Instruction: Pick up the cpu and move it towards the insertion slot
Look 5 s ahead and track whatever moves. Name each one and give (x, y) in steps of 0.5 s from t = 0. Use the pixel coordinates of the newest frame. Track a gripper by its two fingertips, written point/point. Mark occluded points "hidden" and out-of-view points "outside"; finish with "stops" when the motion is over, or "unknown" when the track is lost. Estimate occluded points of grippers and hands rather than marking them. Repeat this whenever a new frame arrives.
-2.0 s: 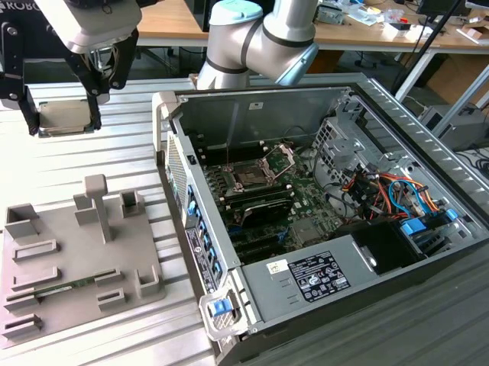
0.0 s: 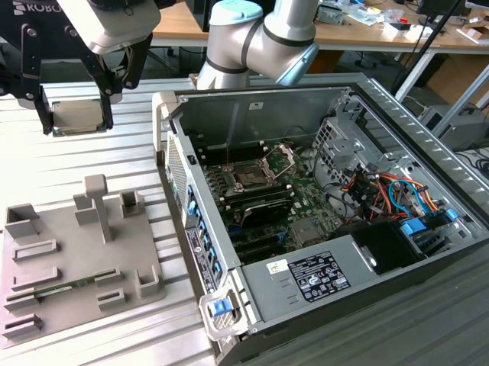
square silver CPU: (79, 117) (82, 117) (85, 117) (87, 117) (90, 117) (92, 117) (94, 117) (96, 116) (98, 116) (100, 116) (102, 116)
gripper: (114, 141)/(69, 148) (116, 141)/(72, 148) (119, 140)/(75, 147) (122, 140)/(77, 147) (124, 140)/(80, 147) (126, 140)/(82, 146) (127, 140)/(84, 146) (129, 139)/(85, 146) (131, 139)/(87, 146) stops

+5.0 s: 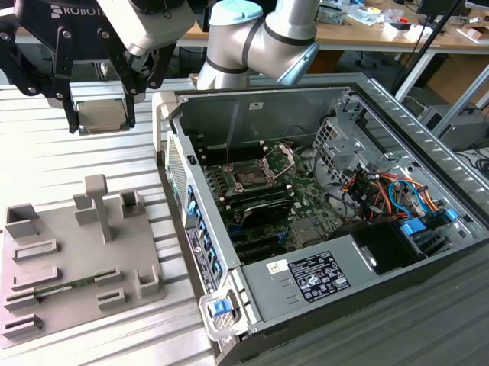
square silver CPU: (102, 116) (104, 116) (107, 116) (109, 116) (111, 116) (114, 115) (117, 115) (120, 115) (122, 115) (124, 115) (127, 115)
gripper: (134, 139)/(91, 145) (135, 139)/(92, 145) (137, 139)/(94, 145) (139, 138)/(96, 145) (141, 138)/(98, 145) (143, 138)/(100, 144) (146, 137)/(104, 144) (148, 137)/(107, 144) (150, 137)/(109, 143) (152, 137)/(111, 143) (155, 136)/(114, 143)

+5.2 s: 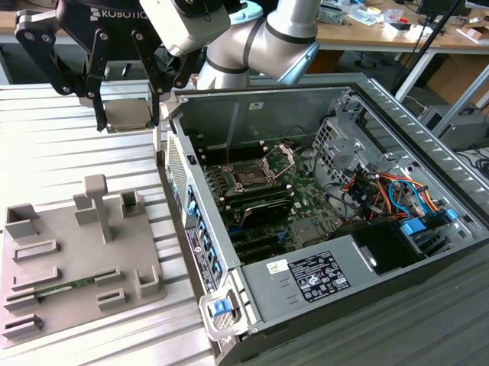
square silver CPU: (128, 114) (130, 114) (133, 114) (136, 114) (139, 114) (141, 114) (144, 114) (148, 114) (150, 114) (153, 113) (155, 113)
gripper: (156, 136)/(115, 142) (158, 136)/(117, 142) (160, 136)/(120, 142) (162, 135)/(122, 142) (165, 135)/(125, 141) (167, 135)/(127, 141) (170, 134)/(130, 141) (172, 134)/(132, 140) (174, 134)/(135, 140) (176, 134)/(137, 140) (178, 133)/(139, 139)

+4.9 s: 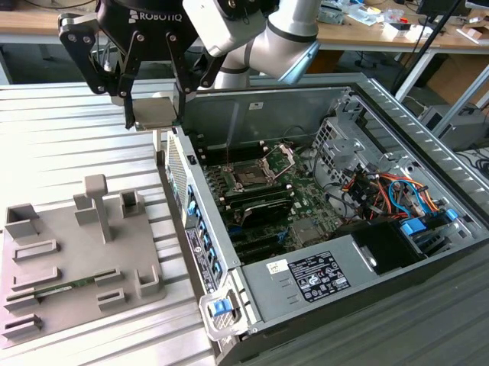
square silver CPU: (154, 113) (157, 113) (159, 113) (161, 112) (164, 112) (166, 112) (169, 112) (170, 112) (173, 112) (176, 111) (178, 111)
gripper: (178, 133)/(139, 139) (180, 133)/(141, 139) (181, 133)/(143, 139) (184, 133)/(145, 139) (186, 132)/(148, 138) (188, 132)/(150, 138) (190, 132)/(152, 138) (192, 132)/(154, 137) (194, 131)/(156, 137) (196, 131)/(158, 137) (198, 131)/(161, 137)

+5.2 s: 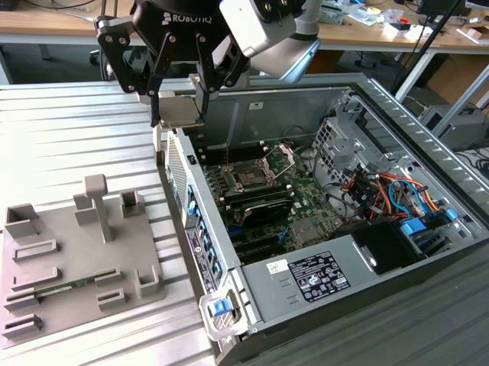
square silver CPU: (179, 111) (182, 111) (184, 111) (186, 111) (189, 111) (191, 111) (194, 111) (196, 111) (199, 111) (201, 111) (203, 110)
gripper: (199, 131)/(161, 137) (200, 131)/(163, 136) (202, 130)/(166, 136) (204, 130)/(168, 136) (207, 130)/(171, 135) (209, 130)/(173, 135) (211, 129)/(175, 135) (213, 129)/(177, 135) (215, 129)/(179, 135) stops

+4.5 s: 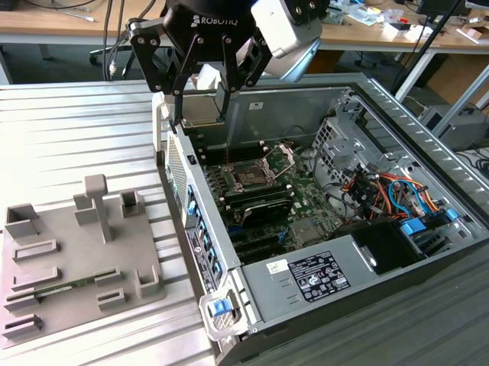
square silver CPU: (201, 111) (203, 110) (205, 110) (207, 110) (209, 110) (211, 110) (213, 110) (215, 110) (217, 110) (220, 110) (224, 110)
gripper: (217, 129)/(181, 134) (218, 129)/(183, 134) (220, 128)/(185, 134) (222, 128)/(187, 134) (224, 128)/(189, 133) (226, 128)/(191, 133) (228, 128)/(193, 133) (230, 128)/(196, 133) (232, 127)/(197, 133) (233, 127)/(200, 132) (235, 127)/(201, 132)

